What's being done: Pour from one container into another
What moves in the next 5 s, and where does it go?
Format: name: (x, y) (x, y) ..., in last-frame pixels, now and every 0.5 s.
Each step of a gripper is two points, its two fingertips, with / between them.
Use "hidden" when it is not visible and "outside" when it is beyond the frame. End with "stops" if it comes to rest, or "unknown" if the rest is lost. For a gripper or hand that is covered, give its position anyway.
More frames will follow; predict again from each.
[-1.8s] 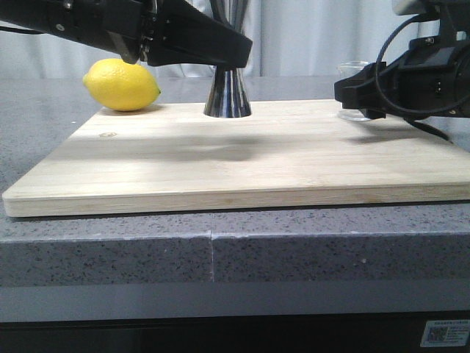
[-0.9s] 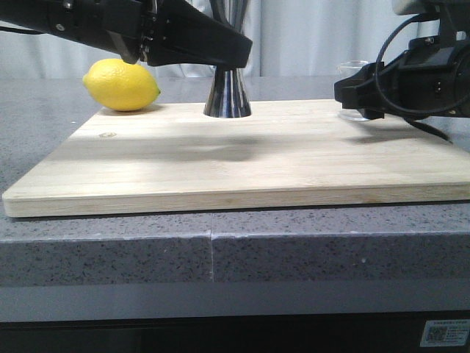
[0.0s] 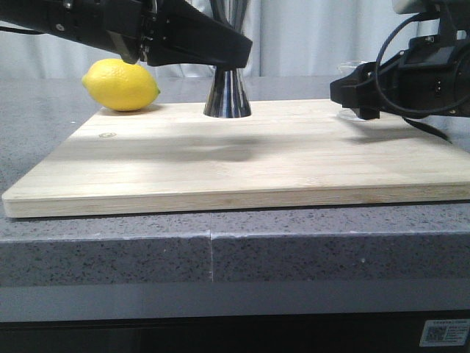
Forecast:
steel double-cone jigger: (228, 52) (228, 53) (228, 53) (228, 52) (229, 51) (230, 44) (211, 29) (200, 61) (196, 75) stops
robot's left gripper: (249, 48)/(251, 47) (249, 48)/(251, 48) (249, 49)/(251, 48) (249, 49)/(251, 49) (249, 48)/(251, 48) (251, 36)/(253, 37) (229, 27)/(232, 28) (213, 69)/(216, 69) (214, 83)/(217, 84) (214, 88)/(216, 89) (214, 90)/(216, 92)
robot's right gripper: (338, 93)/(372, 85) (340, 96)/(374, 88) (360, 79)/(397, 71) (364, 59)/(404, 50) outside outside outside stops

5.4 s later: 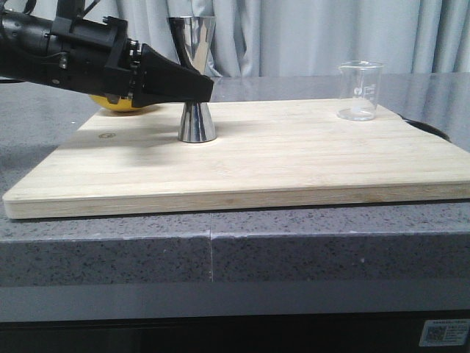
robot's left gripper: (214, 91)/(216, 92) (213, 91)/(215, 93) (212, 96)/(215, 99) (211, 97)/(216, 103) (210, 103)/(214, 108) (191, 92)/(195, 97) (164, 73)/(166, 76) outside outside outside outside

